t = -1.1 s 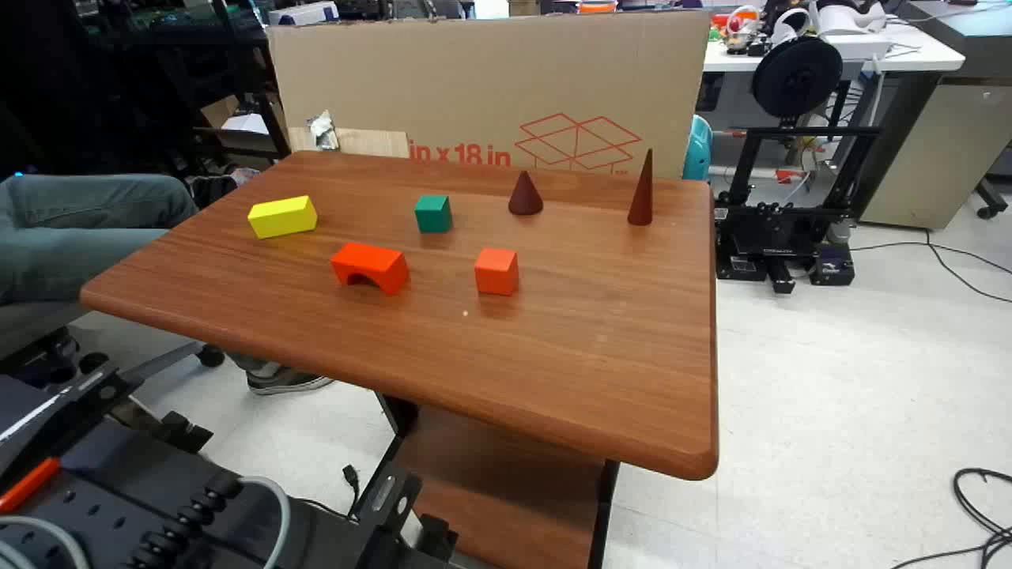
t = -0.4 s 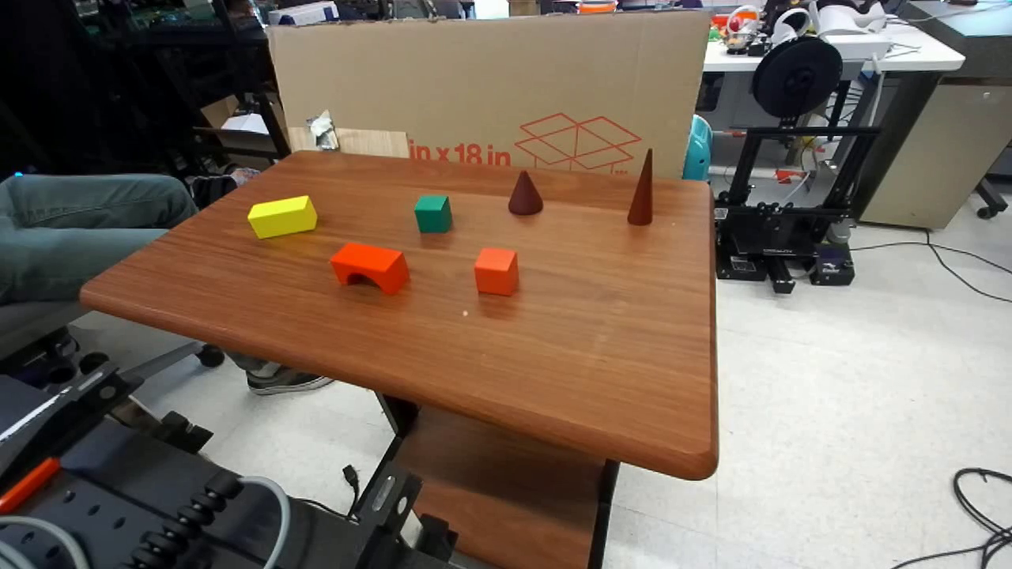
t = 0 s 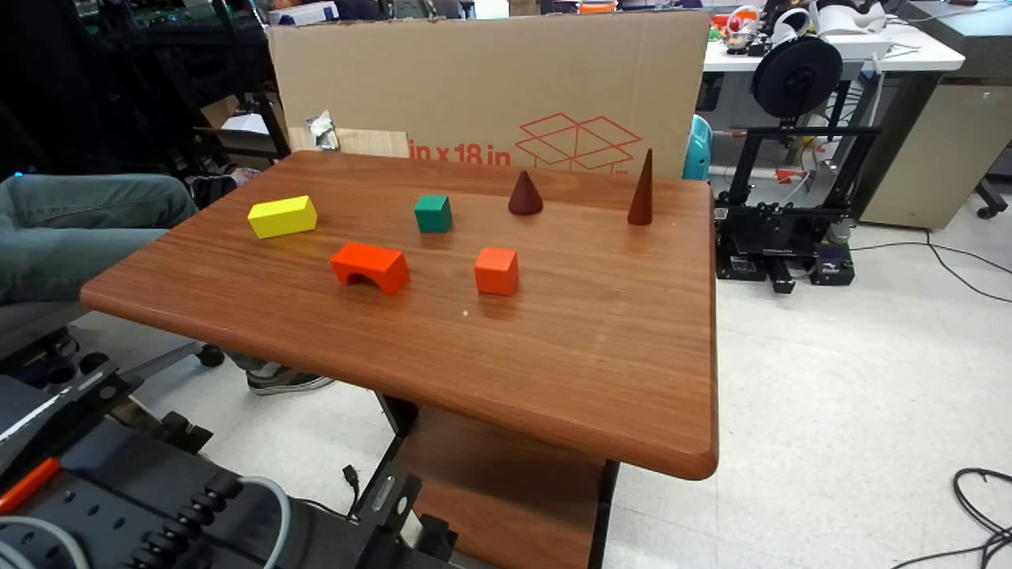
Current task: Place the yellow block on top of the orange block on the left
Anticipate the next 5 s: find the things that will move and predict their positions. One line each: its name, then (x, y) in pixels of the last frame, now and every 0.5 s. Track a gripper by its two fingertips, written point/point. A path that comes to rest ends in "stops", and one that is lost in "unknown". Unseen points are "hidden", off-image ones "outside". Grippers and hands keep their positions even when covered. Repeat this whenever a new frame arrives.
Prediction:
yellow rectangular block: (283, 217) (283, 217) (283, 217) (283, 217) (283, 217) (283, 217) (278, 218) (286, 197) (311, 168) (343, 183) (347, 226)
gripper: outside outside (192, 75)/(106, 72) (284, 127)/(201, 144) (302, 162)/(218, 179) (308, 196)/(227, 212) (308, 215)/(246, 226) (314, 197)/(260, 205) (331, 168)/(279, 167) (367, 194)/(318, 187) (370, 243)/(321, 233)

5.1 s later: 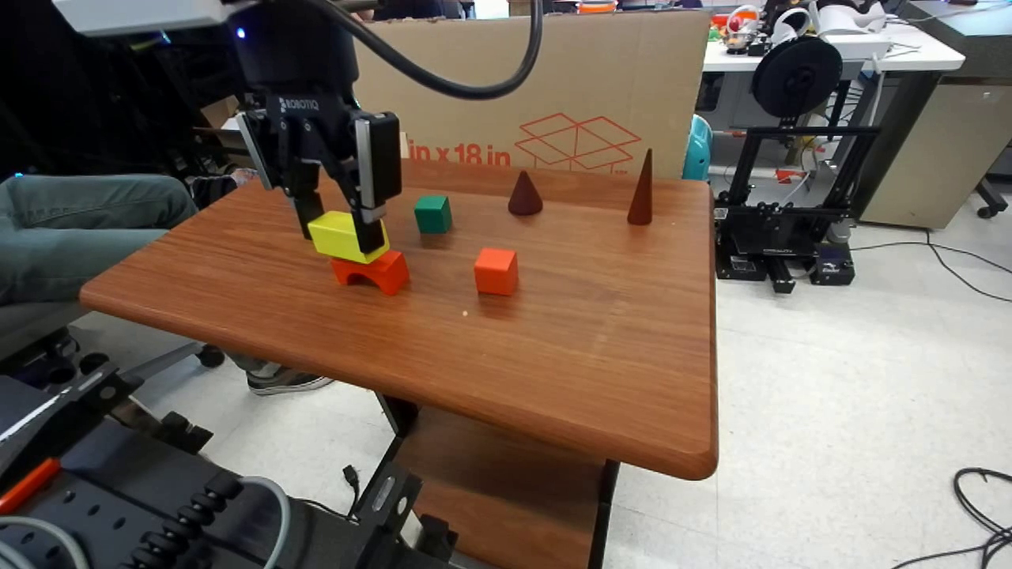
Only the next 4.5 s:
gripper: (371, 248)/(321, 237) (384, 253)/(334, 240) (372, 251)/(323, 238) (373, 248)/(327, 234) (370, 248)/(325, 234) (383, 245)/(337, 231) (386, 249)/(339, 235) (394, 243)/(326, 223) (390, 144)/(325, 124) unknown

